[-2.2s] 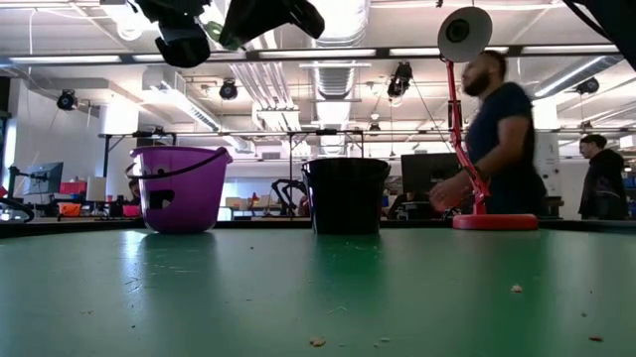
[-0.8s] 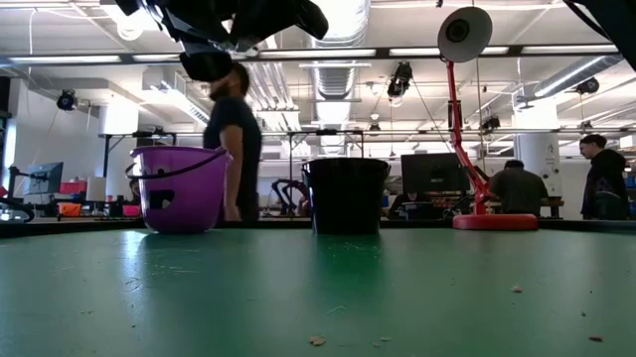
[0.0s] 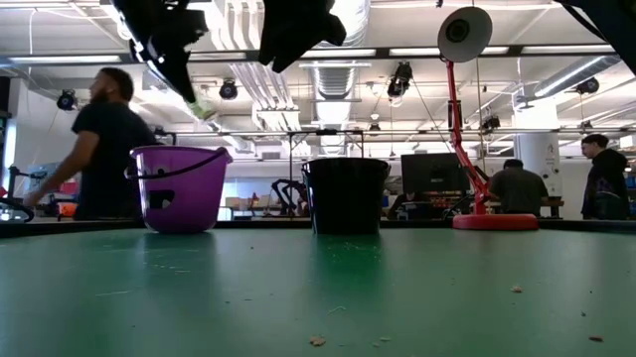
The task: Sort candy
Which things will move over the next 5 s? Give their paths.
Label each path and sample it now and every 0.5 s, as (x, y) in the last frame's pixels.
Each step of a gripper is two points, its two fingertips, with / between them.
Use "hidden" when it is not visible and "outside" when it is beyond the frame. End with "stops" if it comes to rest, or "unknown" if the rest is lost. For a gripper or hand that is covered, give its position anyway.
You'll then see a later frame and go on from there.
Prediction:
green wrapped candy: (202, 110) (181, 117) hidden hidden hidden hidden hidden hidden hidden hidden hidden
robot's left gripper: (196, 100)/(196, 100) (175, 107)/(175, 107) (174, 107)/(178, 110) (179, 88)/(182, 88) (168, 65)/(169, 64) (170, 36)/(170, 36) (134, 8)/(134, 8) (103, 16)/(103, 16) (102, 32)/(102, 32) (96, 24)/(96, 24) (99, 28)/(99, 28)
robot's right gripper: (267, 65)/(277, 72) (270, 67)/(279, 73) (270, 67)/(279, 74) (302, 82)/(308, 86) (315, 78)/(315, 78) (320, 45)/(320, 45) outside outside outside outside (534, 44)/(533, 44)

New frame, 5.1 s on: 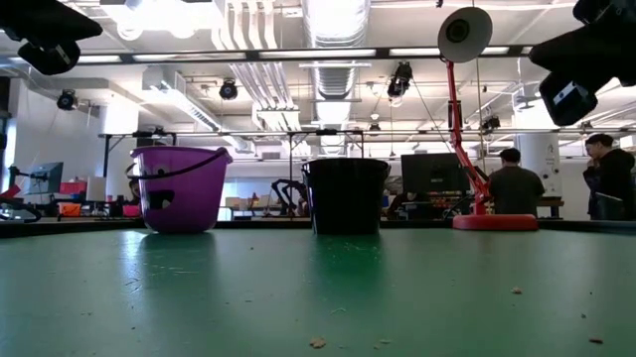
robot's left gripper: (100, 29)/(100, 29) (100, 29)/(100, 29) (100, 29)/(100, 29) (100, 30)/(100, 30) (100, 30)/(100, 30) (100, 30)/(100, 30) (100, 30)/(100, 30) (100, 30)/(100, 30) (103, 27)/(103, 27) (129, 23)/(129, 23) (154, 56)/(154, 56)
robot's right gripper: (535, 49)/(535, 50) (542, 88)/(542, 88) (528, 107)/(528, 107) (541, 21)/(541, 21) outside outside outside outside stops

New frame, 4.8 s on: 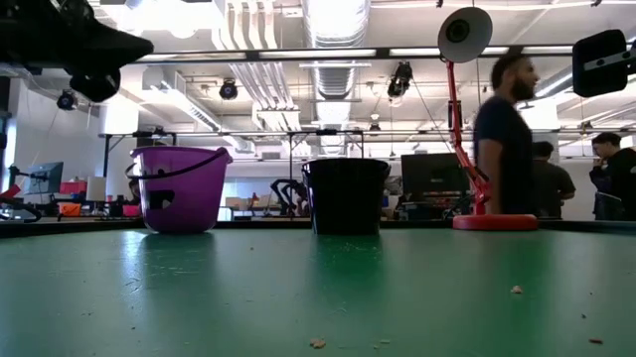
robot's left gripper: (152, 45)/(152, 45) (156, 54)/(156, 54) (163, 72)/(163, 72) (160, 103)/(160, 103) (162, 133)/(162, 133) (162, 126)/(162, 126) (158, 90)/(158, 90) (158, 81)/(158, 81) stops

